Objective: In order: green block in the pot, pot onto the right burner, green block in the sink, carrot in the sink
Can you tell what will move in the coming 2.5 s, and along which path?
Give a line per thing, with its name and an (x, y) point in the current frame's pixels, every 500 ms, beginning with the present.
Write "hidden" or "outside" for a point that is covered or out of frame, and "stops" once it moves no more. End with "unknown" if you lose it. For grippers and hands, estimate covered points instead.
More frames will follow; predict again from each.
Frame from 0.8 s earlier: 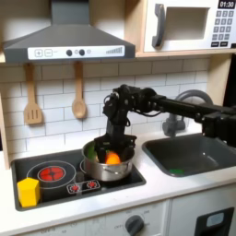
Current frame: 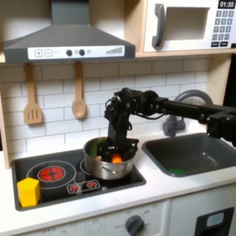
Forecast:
orange toy carrot: (115, 159) (119, 147) (128, 132) (151, 128) (167, 130) (177, 136)
gripper: (115, 163) (119, 146) (127, 130) (150, 125) (168, 128) (177, 134)

